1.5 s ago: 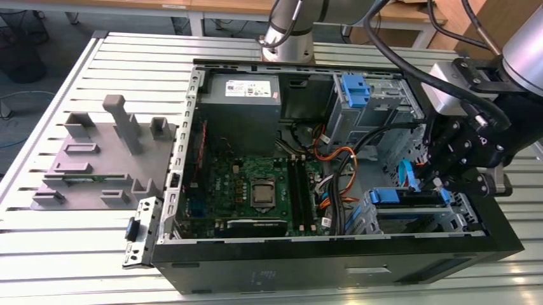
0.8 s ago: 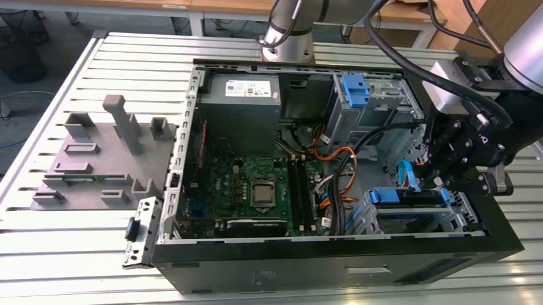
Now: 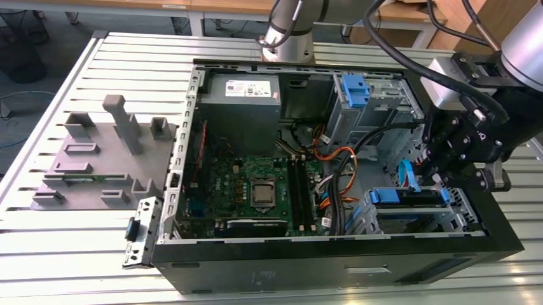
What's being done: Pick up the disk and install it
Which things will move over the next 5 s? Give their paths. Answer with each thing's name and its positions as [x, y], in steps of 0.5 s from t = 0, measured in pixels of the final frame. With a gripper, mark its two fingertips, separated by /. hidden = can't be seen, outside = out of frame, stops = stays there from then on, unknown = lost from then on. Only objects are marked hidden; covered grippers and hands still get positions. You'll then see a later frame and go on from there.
black SATA power connector: [422, 175] [424, 175] [426, 174] [428, 173] [430, 172] [430, 171] [431, 170] stops
black robot gripper: [417, 171]/[423, 180] [419, 170]/[426, 179] [421, 169]/[428, 178] [423, 169]/[430, 177] [425, 168]/[432, 176] [425, 167]/[432, 175] [426, 166]/[432, 174] stops

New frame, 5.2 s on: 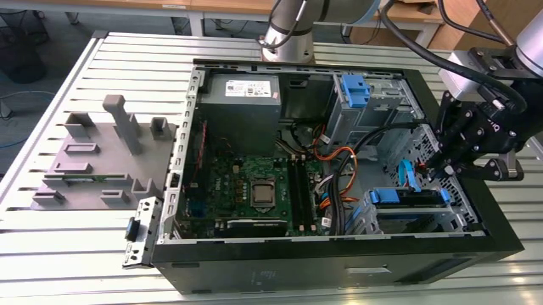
black SATA power connector: [434, 169] [436, 170] [438, 171] [439, 171] [442, 173] [443, 173] stops
black robot gripper: [428, 164]/[435, 172] [427, 162]/[436, 174] [427, 161]/[437, 175] [429, 161]/[439, 175] [435, 161]/[445, 175] [438, 161]/[448, 176] [439, 162]/[449, 177] [438, 164]/[448, 178] [436, 166]/[446, 180] stops

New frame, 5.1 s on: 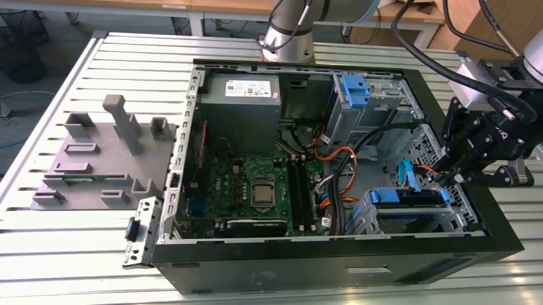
black robot gripper: [434, 167]/[445, 181] [435, 169]/[444, 180] [436, 170]/[443, 179] [435, 171]/[441, 178] [433, 171]/[439, 178] [431, 172]/[437, 179] [428, 172]/[434, 179] [428, 173]/[434, 180] [428, 175]/[434, 182] [430, 178]/[436, 184] [432, 181]/[438, 187]

